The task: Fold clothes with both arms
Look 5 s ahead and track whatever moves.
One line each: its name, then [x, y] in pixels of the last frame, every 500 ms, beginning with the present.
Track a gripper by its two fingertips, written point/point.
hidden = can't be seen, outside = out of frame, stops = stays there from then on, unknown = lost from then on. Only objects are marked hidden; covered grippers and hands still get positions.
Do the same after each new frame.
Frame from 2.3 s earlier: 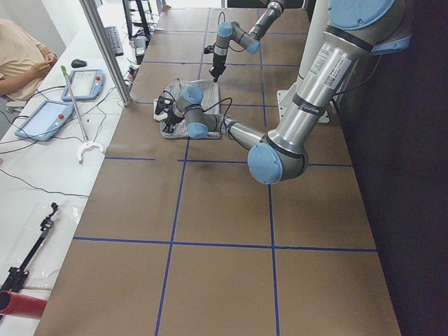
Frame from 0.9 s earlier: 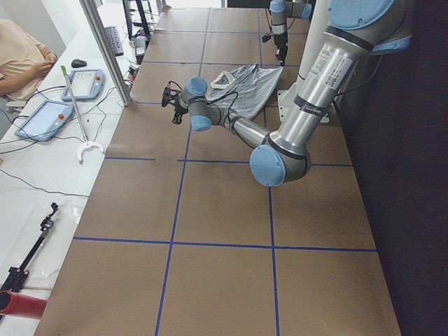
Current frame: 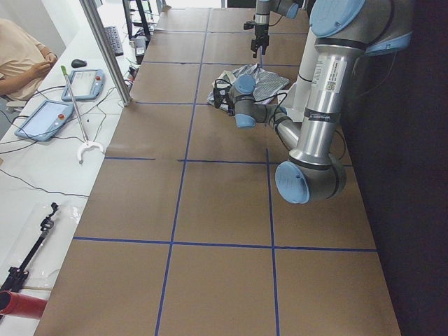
striped shirt with cream collar: [246, 92] [246, 92] [246, 92] [246, 92] [246, 92] [246, 92] [246, 92] [238, 95] [228, 100] [217, 105] [214, 106]
robot's left gripper: [229, 113]/[228, 101] [244, 117]/[242, 108] [246, 122]/[243, 113] [247, 124]/[244, 116] [247, 125]/[245, 117] [247, 125]/[245, 119] [245, 122]/[245, 122] [231, 122]/[231, 121] [194, 117]/[194, 117] [170, 123]/[170, 122] [164, 122]/[165, 120]
robot's right gripper: [254, 59]/[262, 56] [237, 55]/[246, 54] [234, 57]/[243, 56] [233, 58]/[242, 57] [233, 58]/[241, 57] [232, 58]/[241, 57] [232, 59]/[241, 57] [230, 59]/[239, 58] [230, 59]/[239, 58] stops

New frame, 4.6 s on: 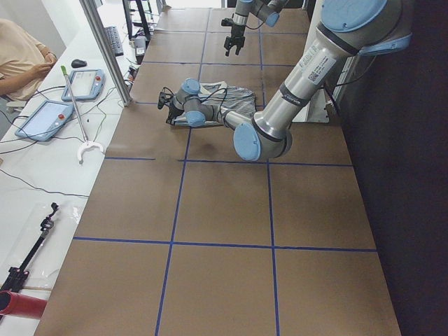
robot's left gripper: [168, 123]/[168, 123] [165, 121]/[166, 118] [191, 116]/[192, 111] [226, 117]/[227, 111] [240, 120]/[241, 114] [243, 121]/[244, 115] [244, 121]/[245, 115] [245, 122]/[246, 115] [245, 124]/[246, 117] [245, 129]/[246, 122] [241, 127]/[242, 120]
robot's right gripper: [228, 57]/[237, 56] [226, 58]/[235, 57] [221, 61]/[231, 60] [220, 61]/[229, 60] stops

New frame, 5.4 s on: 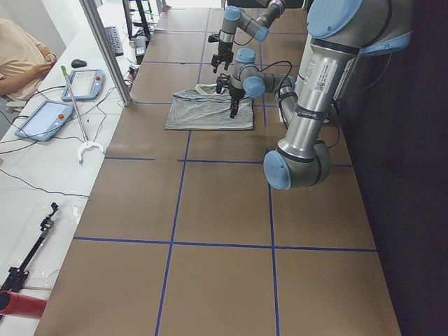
robot's left gripper: [231, 118]/[232, 110] [225, 114]/[225, 106] [224, 112]/[225, 104] [224, 112]/[225, 104] [224, 112]/[224, 104] [224, 112]/[224, 104] [224, 112]/[224, 103] [224, 111]/[225, 103] [224, 109]/[225, 100] stops
robot's right gripper: [216, 74]/[226, 72] [227, 88]/[235, 83] [241, 97]/[244, 87] [247, 99]/[248, 89] [248, 100]/[248, 89] [247, 95]/[246, 84] [246, 81]/[243, 70] [239, 84]/[237, 73] [230, 99]/[229, 87] [228, 102]/[227, 91] [226, 99]/[225, 88]

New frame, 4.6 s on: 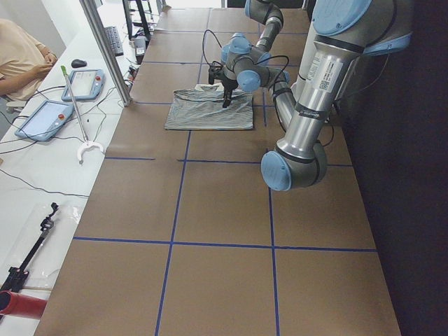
robot's right gripper: [228, 102]/[227, 90] [225, 98]/[224, 87] [224, 88]/[223, 77] [221, 88]/[220, 77] [212, 98]/[212, 86] [208, 102]/[208, 91] [205, 98]/[205, 86] [203, 88]/[203, 77] [210, 84]/[211, 73] [228, 87]/[233, 78] [237, 92]/[244, 87]

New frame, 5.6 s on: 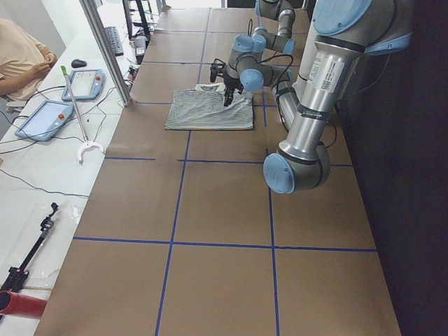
robot's left gripper: [226, 106]/[226, 97] [226, 106]/[226, 97] [226, 106]/[226, 97] [226, 106]/[226, 97] [226, 106]/[226, 97] [226, 106]/[227, 97] [236, 111]/[234, 102] [241, 122]/[238, 113] [247, 127]/[245, 120] [250, 129]/[248, 122] [253, 132]/[252, 126]

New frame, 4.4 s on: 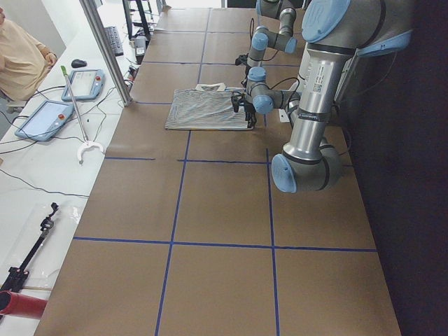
robot's left gripper: [249, 128]/[247, 121] [253, 132]/[251, 126] [254, 132]/[252, 127] [255, 132]/[253, 126] [256, 131]/[255, 128] [256, 128]/[256, 127] [256, 125]/[256, 125] [252, 130]/[251, 126] [252, 131]/[251, 127] [253, 127]/[253, 127] [254, 122]/[254, 122]

